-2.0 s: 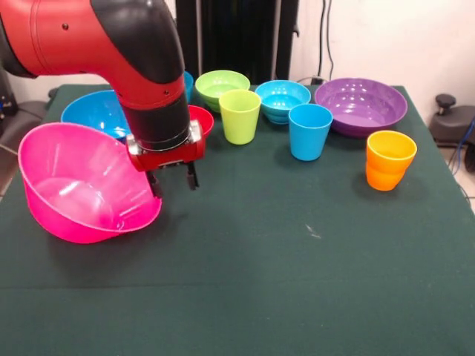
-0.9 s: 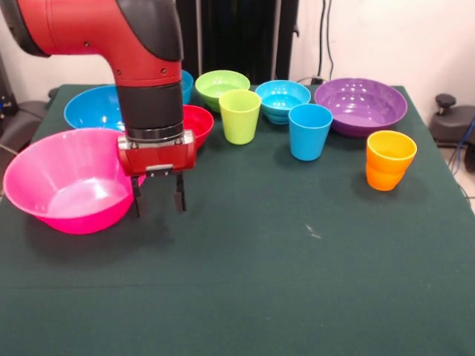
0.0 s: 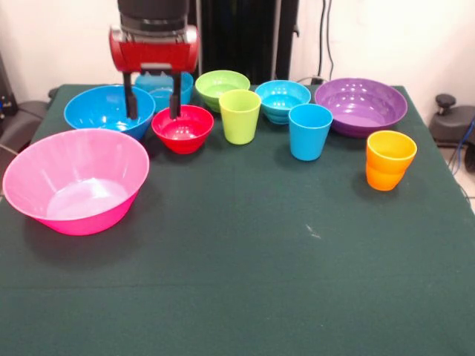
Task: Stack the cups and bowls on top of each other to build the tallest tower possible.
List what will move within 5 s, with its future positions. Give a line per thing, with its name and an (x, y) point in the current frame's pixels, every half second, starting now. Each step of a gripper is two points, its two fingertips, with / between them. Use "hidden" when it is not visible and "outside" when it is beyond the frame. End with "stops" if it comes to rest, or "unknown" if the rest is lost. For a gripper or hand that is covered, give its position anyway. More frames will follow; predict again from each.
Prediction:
large pink bowl: (76, 182) (76, 182) (76, 182) (76, 182) (76, 182) (76, 182) (76, 182) (76, 182) (76, 182) (76, 182) (64, 182)
gripper: (175, 118)/(144, 119) (163, 115)/(132, 115) (149, 117)/(119, 117) (152, 123)/(123, 123) (167, 132)/(140, 134) (170, 149)/(143, 152) (165, 166)/(138, 169) (164, 184)/(137, 186) (167, 193)/(141, 195) (160, 193)/(135, 195) (133, 191)/(131, 191)

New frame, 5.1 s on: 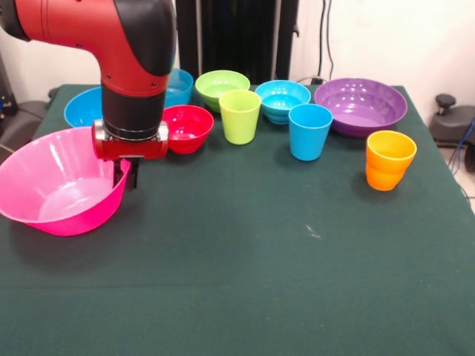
large pink bowl: (62, 182) (59, 178) (66, 157) (71, 140) (121, 141) (202, 144) (269, 140) (342, 126) (377, 120) (396, 114) (420, 93)
gripper: (134, 191)/(131, 191) (127, 188)/(127, 188) (137, 160)/(137, 160) (141, 139)/(141, 139) (172, 136)/(172, 136) (253, 132)/(253, 132) (309, 123)/(309, 123) (378, 100)/(378, 100) (438, 65)/(438, 65) (430, 62)/(430, 62) (454, 33)/(454, 33)

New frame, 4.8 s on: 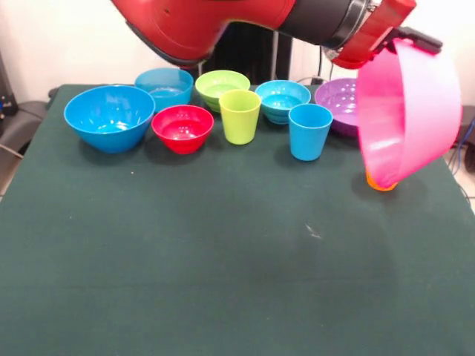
large pink bowl: (407, 110) (433, 76) (421, 56) (414, 56) (424, 45) (432, 34) (428, 20) (441, 10) (459, 6) (466, 3) (452, 4)
gripper: (437, 51)/(437, 51) (464, 11)/(464, 11) outside outside outside outside outside outside outside outside outside

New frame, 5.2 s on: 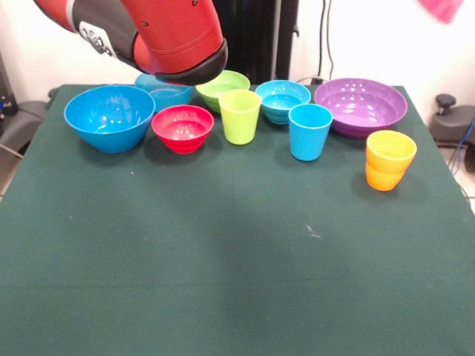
large pink bowl: (442, 4) (405, 7) (392, 7) (374, 4) (355, 4) (369, 7) (352, 11) (350, 13) (344, 15) (361, 16) (435, 20)

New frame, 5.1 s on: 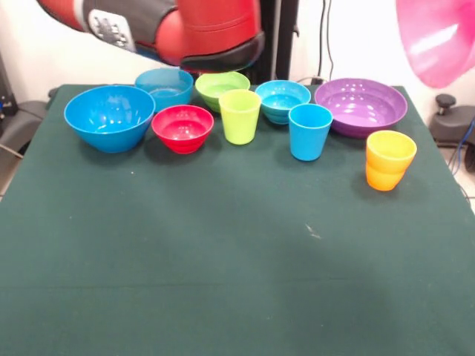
large pink bowl: (450, 21) (462, 18) (407, 18) (362, 52) (367, 58) (394, 50) (438, 22) (448, 6) (436, 17) (392, 51) (347, 81)
gripper: outside outside outside outside outside outside outside outside outside outside outside/(366, 22)

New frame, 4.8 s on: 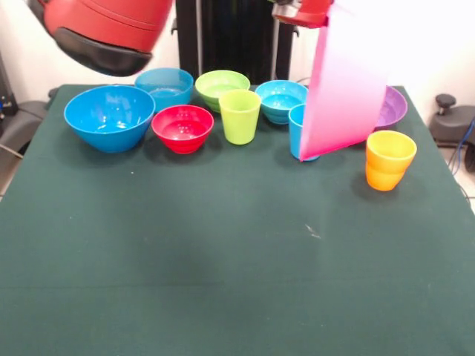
large pink bowl: (347, 79) (347, 84) (396, 46) (415, 16) (417, 8) (398, 47) (304, 115) (233, 196) (323, 252) (310, 273) (308, 277)
gripper: outside/(374, 19) outside/(370, 23) outside outside outside outside (363, 19)/(346, 47) (297, 63)/(273, 83) (261, 81)/(233, 96) (264, 98)/(237, 112) (289, 120)/(264, 134)

